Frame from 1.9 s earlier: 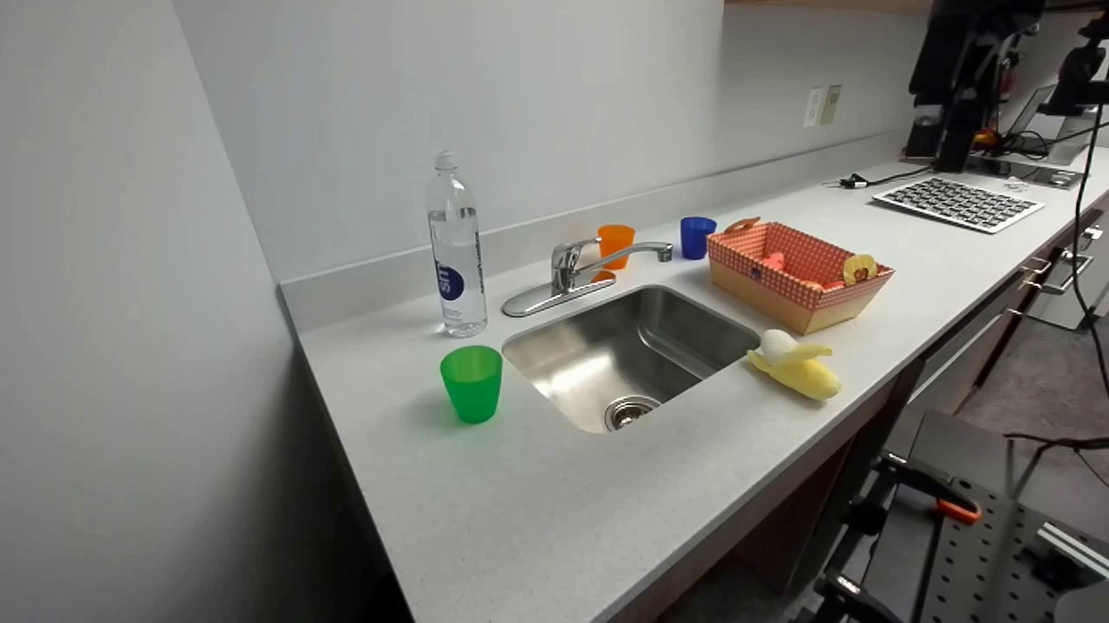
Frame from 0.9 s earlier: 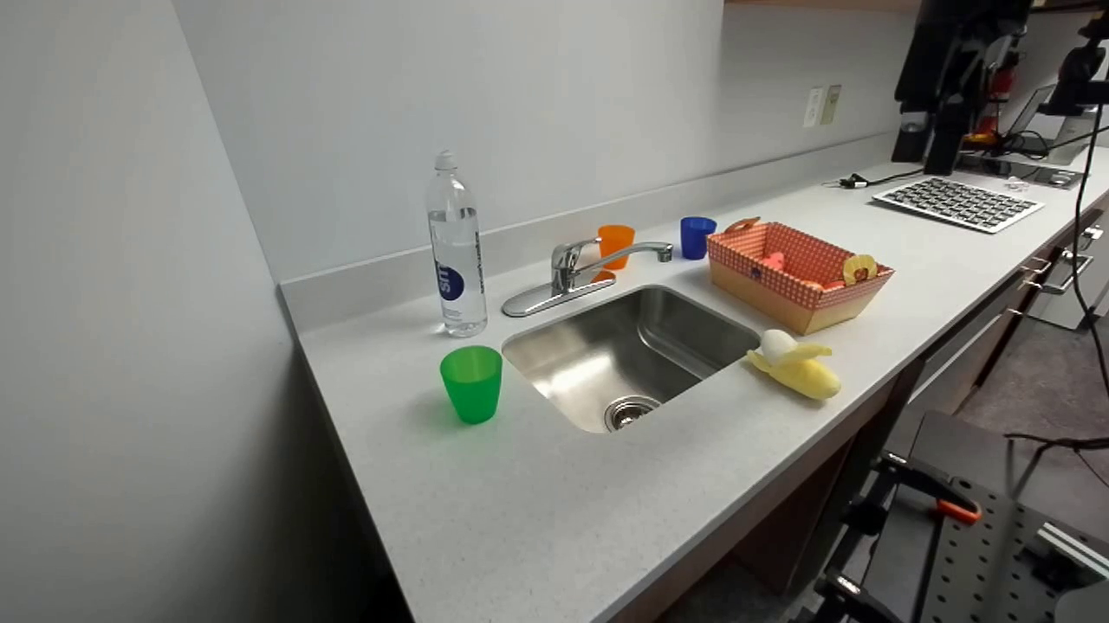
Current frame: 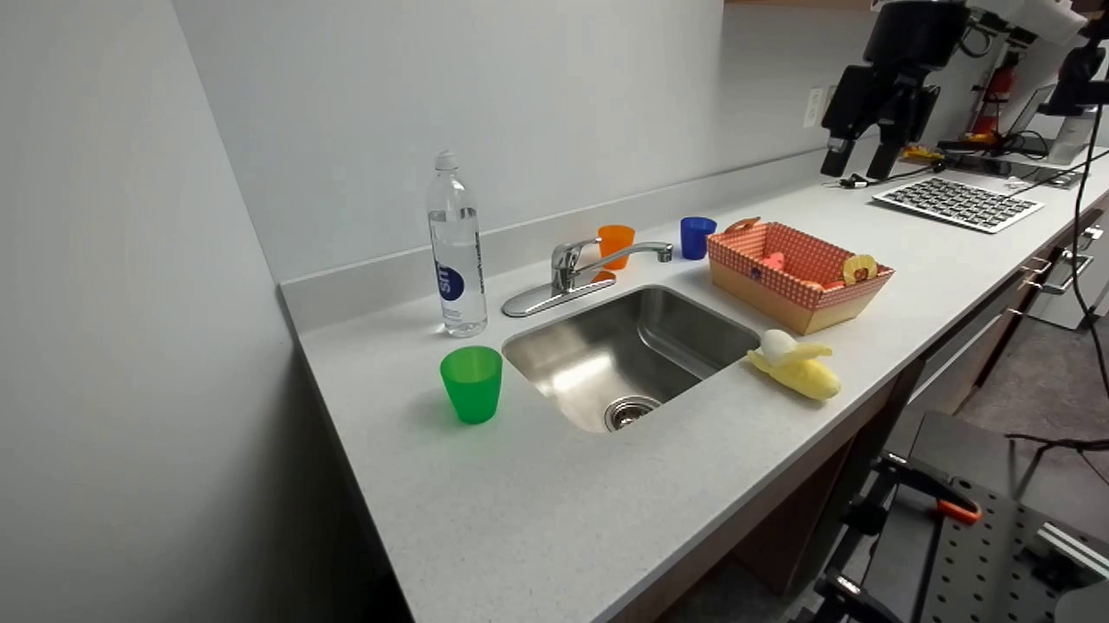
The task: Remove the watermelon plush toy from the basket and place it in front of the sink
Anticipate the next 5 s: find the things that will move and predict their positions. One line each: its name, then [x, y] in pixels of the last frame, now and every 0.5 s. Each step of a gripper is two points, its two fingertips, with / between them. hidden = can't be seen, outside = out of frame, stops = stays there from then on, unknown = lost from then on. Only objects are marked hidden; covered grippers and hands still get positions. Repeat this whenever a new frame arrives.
gripper: [874, 178]/[833, 176] [874, 180]/[825, 182] [872, 185]/[819, 187] [862, 187]/[809, 186] [862, 189]/[808, 188] [854, 188]/[801, 188] [831, 194]/[778, 196] [814, 214]/[764, 218] [800, 229]/[752, 234] [795, 251]/[745, 253] [794, 269]/[746, 269]

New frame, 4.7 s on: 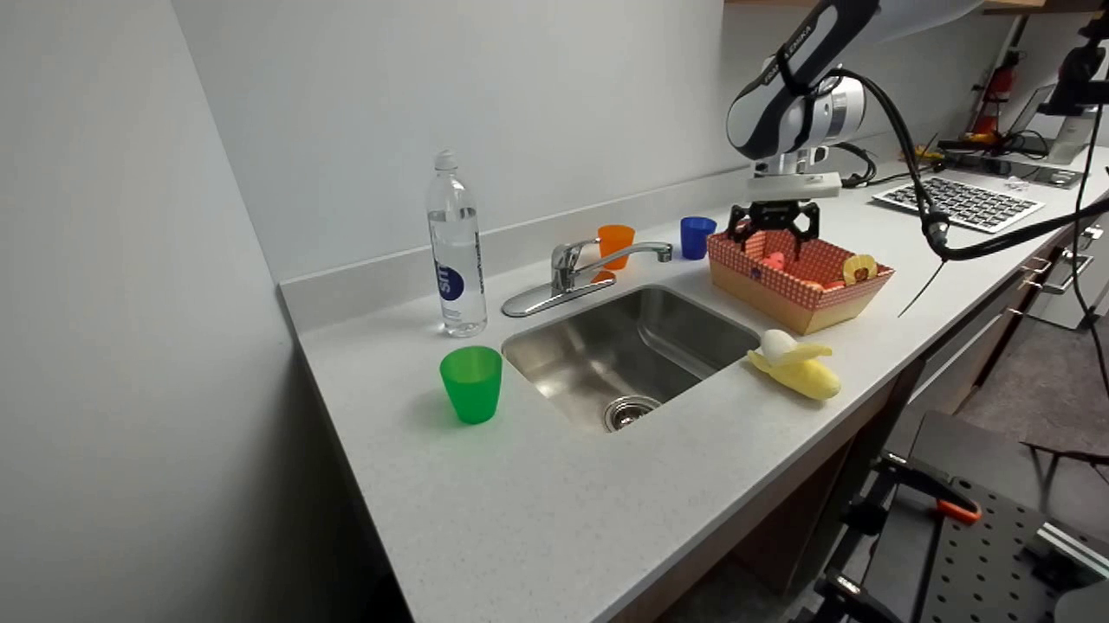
watermelon slice plush toy: [771, 273] [771, 272] [764, 258] [741, 217] [718, 221] [711, 248] [721, 281] [737, 312] [753, 343] [770, 377] [778, 421]
gripper: [794, 258]/[745, 259] [791, 272]/[749, 273] [770, 262]/[755, 262] [742, 216]/[738, 216] [722, 211]/[718, 211] [712, 250]/[709, 251] [733, 290]/[731, 292] [758, 332]/[757, 335] [765, 349]/[764, 352] [774, 351]/[771, 367] [781, 334]/[775, 366]

